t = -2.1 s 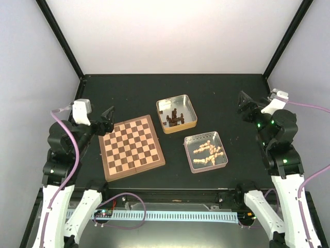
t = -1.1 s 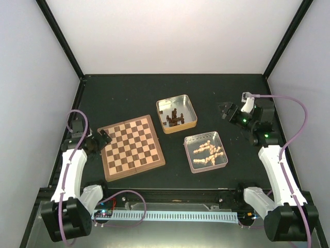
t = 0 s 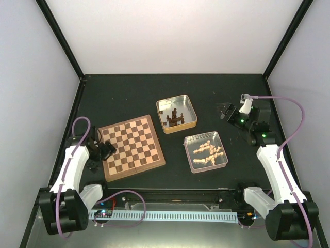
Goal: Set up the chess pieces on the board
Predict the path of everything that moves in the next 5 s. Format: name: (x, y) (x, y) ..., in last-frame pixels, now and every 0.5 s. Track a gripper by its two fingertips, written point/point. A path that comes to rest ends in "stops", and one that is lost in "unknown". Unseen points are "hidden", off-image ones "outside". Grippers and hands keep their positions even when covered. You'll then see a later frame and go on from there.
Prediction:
wooden chessboard: (131, 148) (138, 145) (142, 141) (143, 138) (142, 138) (141, 136) (138, 133) (140, 132) (143, 134) stops
gold tin of dark chess pieces: (176, 114) (177, 113) (179, 112) (181, 110) (181, 110) (183, 109) (185, 106) (187, 104) stops
robot's left gripper: (101, 168)/(115, 153) (109, 174)/(122, 160) (128, 166)/(138, 154) (112, 133)/(128, 124) (110, 124)/(127, 119) (110, 125)/(126, 118) (107, 127)/(120, 120) (111, 140)/(121, 133) (113, 146)/(124, 138) (106, 138)/(118, 130) (107, 138)/(119, 131)
robot's right gripper: (216, 105)/(227, 112) (215, 107)/(227, 113) (191, 121)/(202, 122) (167, 145)/(177, 143) (162, 149)/(173, 147) (159, 149)/(169, 147) (160, 140)/(166, 139) (162, 129)/(169, 128) (182, 121)/(193, 122) (205, 137)/(211, 137) (208, 139)/(210, 139)

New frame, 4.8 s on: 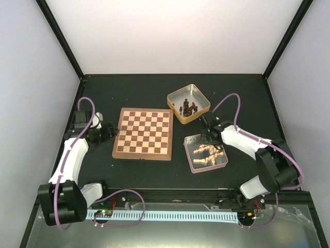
light wooden chess piece: (205, 145) (205, 146) (207, 143) (206, 144) (207, 142) (203, 136) (203, 134) (203, 134) (172, 128) (131, 116) (126, 118)
robot's left gripper: (106, 138)/(118, 130) (107, 138)/(119, 131) (108, 137)/(120, 130) (138, 139)/(149, 137) (176, 145)/(184, 148) (198, 143)/(204, 148) (204, 138)/(208, 140) (205, 139)/(207, 139) (175, 130)/(177, 130) (127, 118)/(129, 118) (126, 120)/(128, 120)
robot's right gripper: (207, 139)/(211, 140) (207, 141)/(210, 141) (209, 136)/(211, 136) (206, 135)/(207, 136) (205, 134)/(207, 135) (204, 129)/(205, 130) (204, 129)/(205, 130) (204, 130)/(206, 130) (196, 133)/(197, 133) (165, 146)/(167, 145) (162, 149)/(165, 148)

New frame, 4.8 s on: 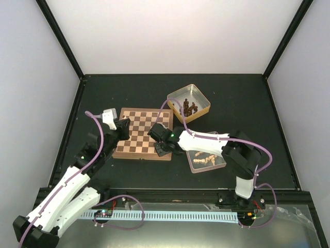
light wooden chess piece: (125, 118) (127, 119) (143, 120) (148, 122) (150, 123) (153, 125) hidden (159, 121) (160, 109) stops
robot's left gripper: (126, 120)/(128, 120) (127, 121)/(129, 120) (146, 122)/(147, 122) (149, 126)/(150, 127) (149, 126)/(150, 128) (150, 127)/(152, 129) (150, 128)/(151, 130) (142, 117)/(153, 132) (147, 105)/(153, 110) (158, 105)/(158, 105) (158, 107)/(158, 107)
robot's right gripper: (162, 148)/(164, 147) (159, 148)/(167, 144) (162, 126)/(171, 124) (156, 118)/(164, 115) (150, 120)/(159, 117) (148, 126)/(154, 124) (149, 126)/(150, 126) (158, 117)/(160, 118) (162, 105)/(162, 105) (164, 102)/(164, 103) (164, 103)/(163, 105)

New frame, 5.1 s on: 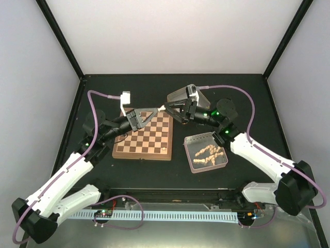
robot's left gripper: (156, 109)/(156, 109) (133, 133)/(136, 133) (122, 144)/(124, 144) (119, 145)/(124, 145) (121, 146)/(124, 146) (118, 142)/(120, 142) (119, 142)/(121, 142) (123, 143)/(125, 143) (127, 148)/(129, 148) (127, 148)/(129, 148) (130, 148)/(132, 148)
robot's right gripper: (166, 105)/(165, 108) (175, 114)/(182, 117) (179, 120)/(187, 121) (179, 120)/(188, 122) (179, 121)/(188, 123) (179, 122)/(189, 124) stops

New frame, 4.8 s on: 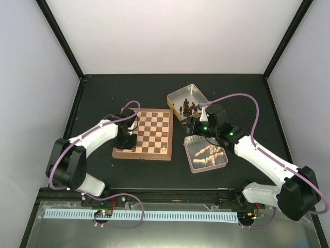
light wooden chess piece: (212, 151) (212, 151) (212, 151) (213, 150) (214, 149) (215, 148) hidden hidden hidden hidden (157, 150)
robot's left gripper: (129, 149)/(131, 149) (129, 149)/(135, 149) (129, 137)/(139, 137) (122, 121)/(136, 122) (116, 118)/(132, 119) (108, 121)/(126, 122) (103, 129)/(122, 130) (96, 131)/(116, 130) stops
robot's right gripper: (180, 123)/(189, 125) (180, 124)/(189, 125) (188, 127)/(198, 128) (208, 141)/(215, 142) (212, 145)/(213, 145) (208, 136)/(208, 136) (167, 134)/(168, 134) (154, 143)/(155, 142) (155, 146)/(156, 146) (154, 147)/(156, 145) (153, 144)/(159, 141)

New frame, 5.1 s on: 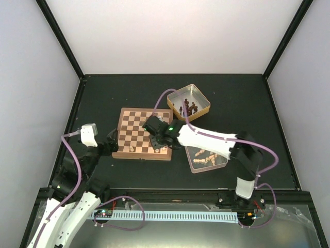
light wooden chess piece: (200, 152) (200, 152) (196, 149) (192, 146) (191, 149) (197, 152) (199, 152) (192, 135) (169, 128) (158, 130) (158, 133)
robot's left gripper: (96, 131)/(117, 130) (105, 128)/(124, 129) (116, 124)/(133, 128) (116, 124)/(133, 128) (116, 124)/(133, 128) (116, 124)/(133, 128) (116, 124)/(133, 128) (123, 126)/(139, 128) (145, 126)/(154, 126) (152, 129)/(156, 128) (153, 130)/(155, 129)
robot's right gripper: (156, 141)/(161, 138) (200, 138)/(208, 139) (200, 147)/(206, 149) (197, 139)/(204, 140) (190, 142)/(197, 144) (196, 146)/(201, 146) (197, 146)/(200, 146) (196, 137)/(198, 137) (168, 132)/(170, 131) (153, 134)/(154, 132) (151, 136)/(155, 130)

